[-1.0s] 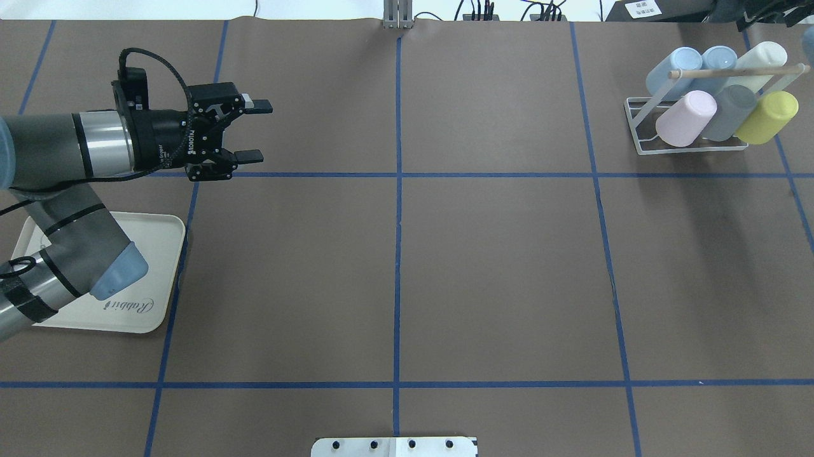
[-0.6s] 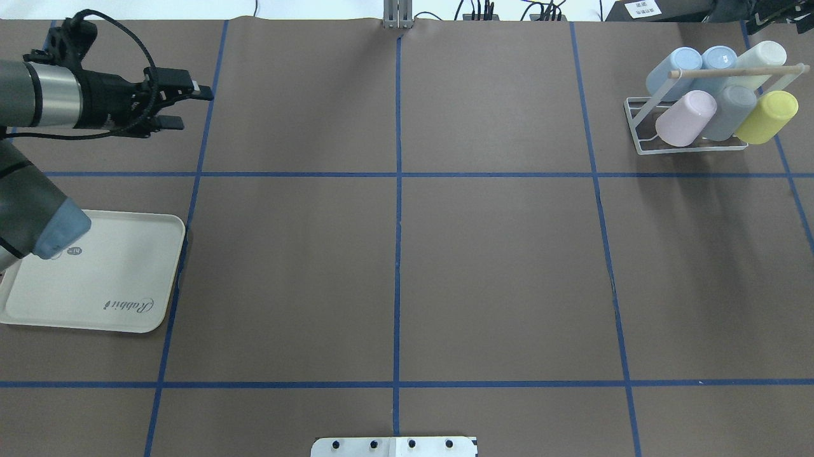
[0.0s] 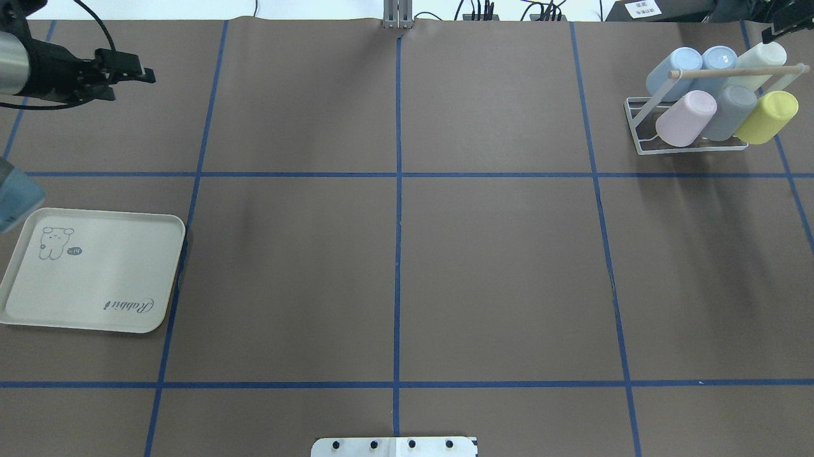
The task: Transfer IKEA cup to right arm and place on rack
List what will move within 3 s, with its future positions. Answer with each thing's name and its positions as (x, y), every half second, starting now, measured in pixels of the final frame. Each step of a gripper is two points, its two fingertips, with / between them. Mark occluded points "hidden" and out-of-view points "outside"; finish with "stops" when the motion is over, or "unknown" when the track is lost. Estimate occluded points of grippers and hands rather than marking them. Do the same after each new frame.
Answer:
robot's left gripper: (43, 81)/(90, 80) outside outside outside outside outside outside
robot's right gripper: (777, 51)/outside outside outside outside stops

